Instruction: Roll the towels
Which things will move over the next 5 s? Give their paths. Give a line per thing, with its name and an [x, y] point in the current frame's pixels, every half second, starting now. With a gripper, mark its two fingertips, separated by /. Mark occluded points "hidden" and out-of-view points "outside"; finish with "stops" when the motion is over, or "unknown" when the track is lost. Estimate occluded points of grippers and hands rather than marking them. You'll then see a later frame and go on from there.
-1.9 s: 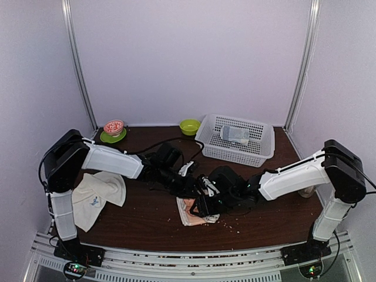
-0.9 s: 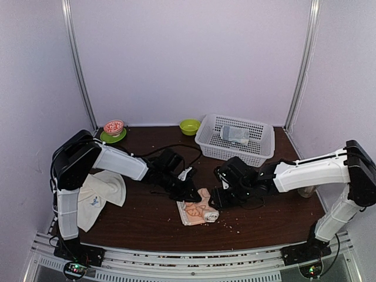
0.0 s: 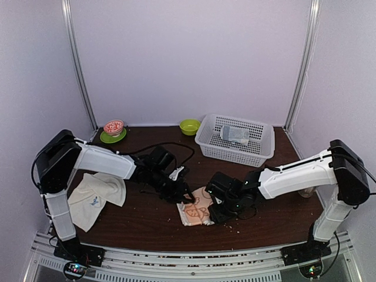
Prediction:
robot's left gripper: [188, 202]/[194, 201] [199, 191]/[203, 190] [198, 200]/[202, 199] [198, 200]/[201, 199] [196, 201]/[200, 200] [188, 200]/[192, 200] [193, 192]/[198, 191] [194, 200]/[197, 199] [194, 200]/[197, 200] [191, 199]/[195, 199] [184, 195]/[188, 194]
robot's right gripper: [211, 219]/[223, 214] [210, 219]/[223, 213] [211, 211]/[226, 206] [216, 202]/[230, 201] [208, 202]/[221, 201] [202, 204]/[215, 202] [200, 206]/[213, 204] [201, 203]/[215, 202] [213, 203]/[226, 202] [208, 203]/[221, 203] [206, 202]/[219, 202]

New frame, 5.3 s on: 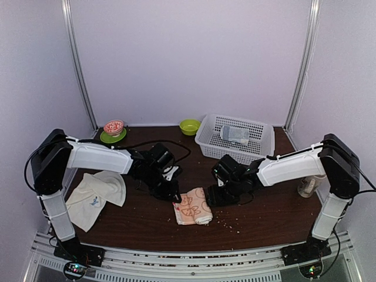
orange patterned towel: [193, 207] [192, 208] [191, 208] [190, 209] [189, 209] stops
robot's left gripper: [177, 202]/[181, 202] [176, 207]/[179, 207] [178, 208]/[181, 208] [179, 209]/[182, 209] [178, 210]/[180, 210] [174, 211]/[177, 211] [174, 200]/[176, 201] [178, 200]/[179, 200] stops
robot's right gripper: [206, 202]/[218, 202] [204, 204]/[217, 203] [199, 203]/[213, 201] [193, 200]/[206, 199] [189, 204]/[203, 203] [181, 207]/[196, 205] [179, 207]/[194, 206] [178, 208]/[192, 206] [180, 204]/[196, 203] [188, 222]/[202, 218] [187, 212]/[203, 209]

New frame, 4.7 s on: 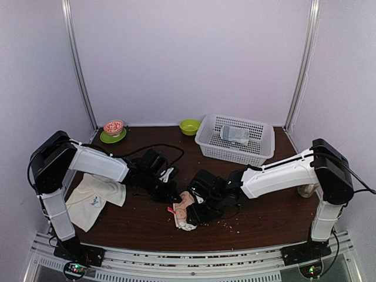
orange patterned towel: [185, 211] [186, 210] [185, 210] [184, 210] [210, 162] [228, 131] [232, 124] [231, 132] [231, 135] [230, 140] [229, 142]
robot's left gripper: [180, 202]/[180, 202] [180, 202]/[180, 202] [178, 203]/[178, 203] [174, 206]/[174, 206] [164, 194]/[164, 194] [160, 190]/[160, 190] [162, 186]/[162, 186] [162, 185]/[162, 185] [161, 184]/[161, 184] stops
robot's right gripper: [187, 223]/[202, 218] [186, 205]/[203, 204] [178, 211]/[194, 211] [181, 214]/[185, 214] [200, 181]/[204, 182] [232, 121]/[235, 123] [236, 122]/[237, 125] [234, 132]/[235, 134] [235, 136]/[235, 138] [231, 138]/[233, 144] [228, 135]/[233, 149]

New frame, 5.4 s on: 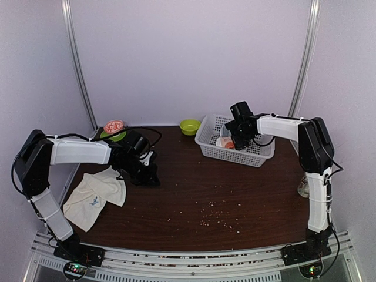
orange patterned towel: [230, 143] [232, 144] [234, 145] [236, 146] [237, 147] [237, 149] [237, 149] [237, 149] hidden hidden [237, 149]
white towel with blue emblem: [94, 196] [94, 196] [94, 196] [94, 196] [94, 196] [94, 196] [94, 196] [94, 196] [94, 196] [94, 196] [156, 186]
robot's left gripper: [159, 185]/[160, 185] [160, 186]/[160, 186] [159, 186]/[160, 186] [160, 186]/[160, 186] [160, 187]/[160, 187] [160, 180]/[160, 180] [141, 164]/[145, 163] [135, 169]/[140, 168] [105, 184]/[118, 179] [119, 198]/[131, 197] [160, 164]/[160, 164]
robot's right gripper: [230, 130]/[237, 146] [242, 138]/[248, 150] [246, 139]/[249, 145] [245, 132]/[254, 145] [243, 126]/[255, 133] [238, 139]/[247, 141] [226, 130]/[240, 133] [198, 131]/[214, 129] [197, 133]/[215, 131] [208, 160]/[225, 156] [226, 141]/[244, 139]

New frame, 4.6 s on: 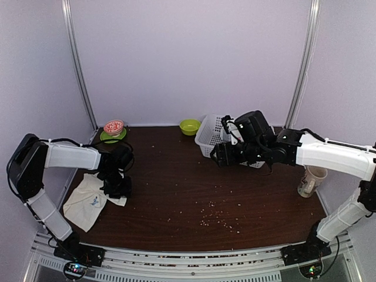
white towel with blue emblem: [94, 196] [166, 185] [210, 189] [219, 192] [219, 192] [217, 191] [208, 185] [192, 169] [197, 184] [203, 200] [203, 202]
robot's left gripper: [121, 198]/[129, 197] [178, 145]/[179, 145] [142, 198]/[157, 200] [151, 189]/[164, 190] [147, 191]/[159, 194] [144, 192]/[156, 194] [131, 175]/[144, 176] [111, 157]/[126, 156] [138, 173]/[152, 175] [159, 169]/[168, 167] [164, 173]/[170, 171]
robot's right gripper: [210, 156]/[228, 152] [234, 133]/[253, 132] [242, 154]/[260, 152] [216, 186]/[231, 181] [208, 198]/[219, 189] [208, 193]/[209, 193] [191, 148]/[191, 148] [231, 155]/[231, 155] [251, 191]/[251, 191] [251, 195]/[251, 195] [252, 195]/[252, 195]

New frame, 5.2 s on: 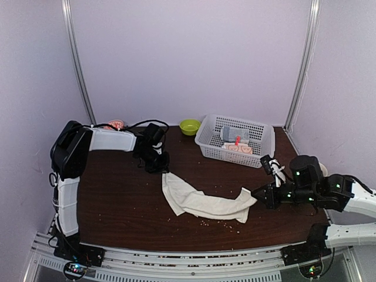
white towel with blue emblem: [203, 202] [195, 187] [181, 200] [176, 205] stops
robot's left gripper: [168, 172]/[168, 172] [123, 111]/[123, 111] [120, 189]/[120, 189] [118, 201]/[127, 198] [115, 198]/[130, 193] [112, 198]/[127, 194] [112, 191]/[127, 187] [139, 163]/[156, 160] [140, 168]/[151, 167] [145, 169]/[155, 169] [145, 170]/[157, 170]
robot's right gripper: [252, 193]/[252, 193] [251, 145]/[251, 145] [246, 184]/[246, 184] [235, 221]/[235, 221] [227, 217]/[237, 210] [223, 230]/[236, 217] [229, 218]/[229, 218] [227, 214]/[227, 213] [230, 215]/[231, 215] [230, 215]/[231, 215] [233, 213]/[233, 212]

